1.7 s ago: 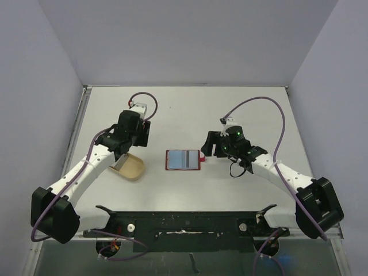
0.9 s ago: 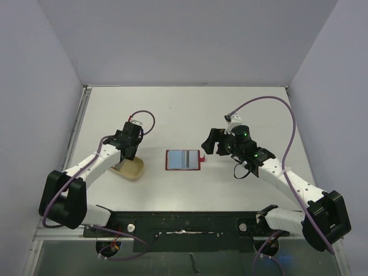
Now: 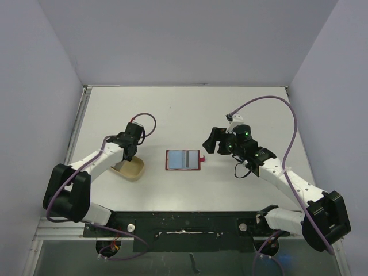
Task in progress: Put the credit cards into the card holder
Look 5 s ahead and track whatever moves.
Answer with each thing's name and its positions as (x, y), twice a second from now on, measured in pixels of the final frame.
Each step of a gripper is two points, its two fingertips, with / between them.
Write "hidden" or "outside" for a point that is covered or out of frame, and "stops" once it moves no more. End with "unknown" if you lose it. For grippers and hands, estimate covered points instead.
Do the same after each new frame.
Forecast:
silver credit card: (120, 162) (120, 162) (121, 161) (122, 158) (140, 147) (164, 149) (173, 151) (182, 150) (188, 149) stops
robot's left gripper: (118, 154)/(123, 156) (119, 154)/(122, 155) (120, 153)/(121, 153) (124, 149)/(124, 149) (138, 142)/(138, 142) (164, 144)/(164, 144) (169, 147)/(169, 147) (162, 148)/(167, 148) (163, 156)/(167, 156) (168, 161)/(168, 161) (169, 163)/(169, 163)
robot's right gripper: (204, 144)/(218, 144) (204, 144)/(218, 144) (204, 144)/(217, 144) (204, 144)/(217, 143) (197, 145)/(204, 144) (181, 145)/(185, 144) (178, 145)/(178, 145) (185, 145)/(185, 145) (191, 143)/(191, 143) (189, 144)/(189, 144) (189, 144)/(189, 144)

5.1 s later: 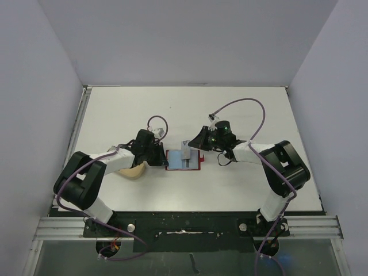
silver credit card: (186, 150) (187, 149) (188, 151) (189, 152) (189, 152) (189, 152) (189, 153) (189, 155) (188, 157) (187, 158) (184, 159)
robot's right gripper: (189, 144)/(189, 144) (190, 143)/(190, 143) (191, 145)/(191, 145) (192, 146)/(192, 146) (193, 147)/(193, 147) (193, 147)/(193, 147) (193, 147)/(193, 147) (192, 150)/(192, 150) (191, 151)/(191, 151) (190, 153)/(190, 153) (187, 154)/(188, 154)

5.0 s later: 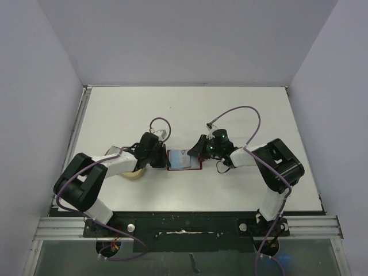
robot's left gripper: (171, 165)/(171, 165) (174, 168)/(174, 168) (174, 169)/(174, 169) (174, 169)/(174, 169) (174, 169)/(174, 169) (169, 160)/(172, 160) (171, 164)/(176, 163) (174, 162)/(178, 161) (173, 163)/(178, 162) (177, 161)/(180, 160) (181, 157)/(183, 156)
robot's right gripper: (187, 153)/(187, 153) (184, 155)/(186, 156) (184, 155)/(189, 156) (182, 157)/(187, 158) (181, 158)/(184, 159) (183, 159)/(185, 160) stops

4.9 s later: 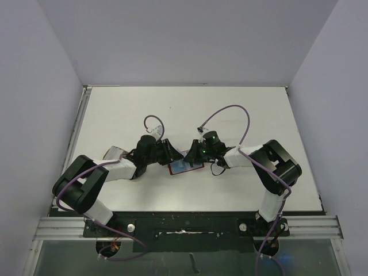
robot's left gripper: (181, 158)/(183, 157) (182, 156)/(184, 156) (183, 157)/(184, 156) (189, 154)/(191, 153) (181, 147)/(186, 147) (143, 140)/(151, 141) (124, 147)/(131, 149) (118, 152)/(124, 154) (116, 154)/(121, 155) (116, 154)/(119, 155) (117, 154)/(118, 154)
robot's right gripper: (184, 160)/(184, 160) (184, 159)/(186, 159) (189, 156)/(192, 157) (196, 149)/(203, 150) (197, 150)/(208, 151) stops

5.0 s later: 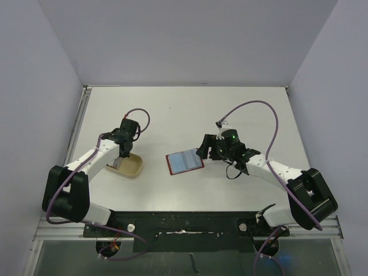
silver credit card: (118, 160) (121, 156) (133, 146) (159, 146) (166, 150) (172, 159) (173, 161) stops
robot's left gripper: (118, 154)/(118, 154) (122, 150)/(122, 150) (133, 142)/(133, 142) (157, 142)/(157, 142) (163, 145)/(163, 145) (169, 154)/(169, 154) (171, 157)/(171, 157) stops
robot's right gripper: (197, 152)/(208, 153) (198, 156)/(209, 156) (197, 153)/(208, 152) (198, 154)/(204, 153) (195, 159)/(198, 158) (195, 162)/(198, 162) stops

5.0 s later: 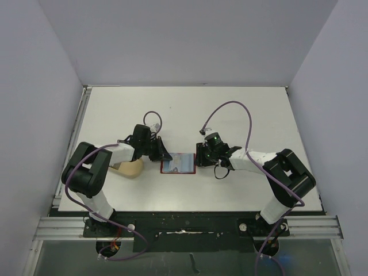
silver credit card: (175, 163) (177, 162) (179, 162) (179, 163) (180, 163) (184, 163) (186, 163) stops
robot's left gripper: (172, 159)/(172, 159) (174, 158)/(174, 158) (176, 157)/(176, 157) (174, 157)/(177, 156) (175, 159)/(177, 158) (179, 161)/(182, 160) (183, 162)/(186, 160) (182, 157)/(185, 156) (167, 147)/(172, 147) (136, 138)/(142, 139) (120, 146)/(127, 148)
robot's right gripper: (195, 163)/(199, 162) (195, 163)/(199, 162) (195, 163)/(198, 162) (194, 163)/(198, 163) (194, 163)/(198, 163) (194, 163)/(198, 163) (195, 163)/(198, 162) (195, 162)/(201, 161) (194, 159)/(205, 158) stops

